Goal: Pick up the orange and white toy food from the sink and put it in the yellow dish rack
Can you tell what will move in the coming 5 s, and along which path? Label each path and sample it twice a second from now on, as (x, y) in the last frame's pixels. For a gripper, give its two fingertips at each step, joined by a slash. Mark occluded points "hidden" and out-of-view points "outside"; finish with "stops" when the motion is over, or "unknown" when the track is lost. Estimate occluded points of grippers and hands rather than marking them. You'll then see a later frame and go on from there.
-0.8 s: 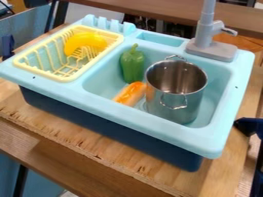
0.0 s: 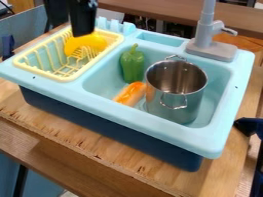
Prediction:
orange and white toy sushi: (129, 95) (129, 95) (129, 95) (129, 95) (128, 95) (126, 95) (125, 95) (88, 61) (42, 21) (31, 19) (43, 39)
black robot gripper: (59, 23)/(83, 35) (78, 49)/(104, 64) (85, 75)/(109, 90) (94, 82)/(117, 95) (100, 87)/(121, 98) (105, 92)/(125, 101) (110, 96)/(128, 103) (80, 59)/(98, 64) (33, 17)/(50, 20) (18, 16)/(38, 19) (31, 37)/(52, 39)

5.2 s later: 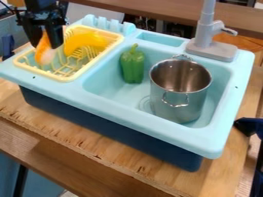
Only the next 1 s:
orange and white toy sushi: (48, 46) (58, 55) (62, 64)
black robot gripper: (37, 45)/(57, 46) (47, 54)/(66, 56) (50, 61)/(72, 63)

